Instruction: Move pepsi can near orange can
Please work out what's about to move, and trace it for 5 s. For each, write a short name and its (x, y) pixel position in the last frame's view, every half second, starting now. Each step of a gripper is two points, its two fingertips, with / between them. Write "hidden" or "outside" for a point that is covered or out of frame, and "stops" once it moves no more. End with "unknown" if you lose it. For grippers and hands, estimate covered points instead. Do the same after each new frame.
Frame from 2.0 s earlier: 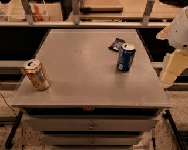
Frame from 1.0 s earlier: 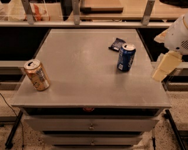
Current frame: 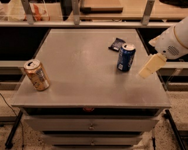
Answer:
blue Pepsi can: (126, 57) (126, 57) (126, 57) (126, 57) (126, 57) (126, 56) (126, 55) (127, 48) (127, 45) (121, 47) (107, 51)
robot gripper: (140, 76)/(150, 42) (128, 73)/(143, 42) (121, 69)/(139, 42) (118, 68)/(137, 43) (118, 64)/(132, 46) (119, 60)/(127, 49) (120, 58)/(127, 47) (121, 51)/(129, 40) (121, 49)/(129, 37) (115, 51)/(122, 39) (103, 57)/(107, 43)

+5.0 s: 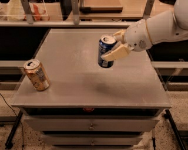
blue Pepsi can: (107, 51) (97, 58) (94, 61) (82, 63) (70, 65) (65, 67) (61, 69) (59, 69) (57, 69) (54, 70) (53, 71)
robot gripper: (103, 57)/(107, 43) (95, 66)/(96, 49) (92, 69)/(93, 51) (79, 70)/(81, 52) (66, 72)/(69, 54) (61, 74)/(64, 57) (57, 76)/(61, 59) (55, 76)/(59, 60) (53, 76)/(56, 60) (50, 77)/(54, 60) (48, 78)/(52, 61)

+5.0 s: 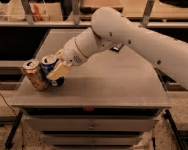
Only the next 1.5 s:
blue Pepsi can: (53, 71) (55, 71) (58, 71) (57, 71)
robot gripper: (48, 78)/(52, 61) (49, 82)/(52, 58) (53, 86)/(55, 53) (57, 88)/(58, 50)

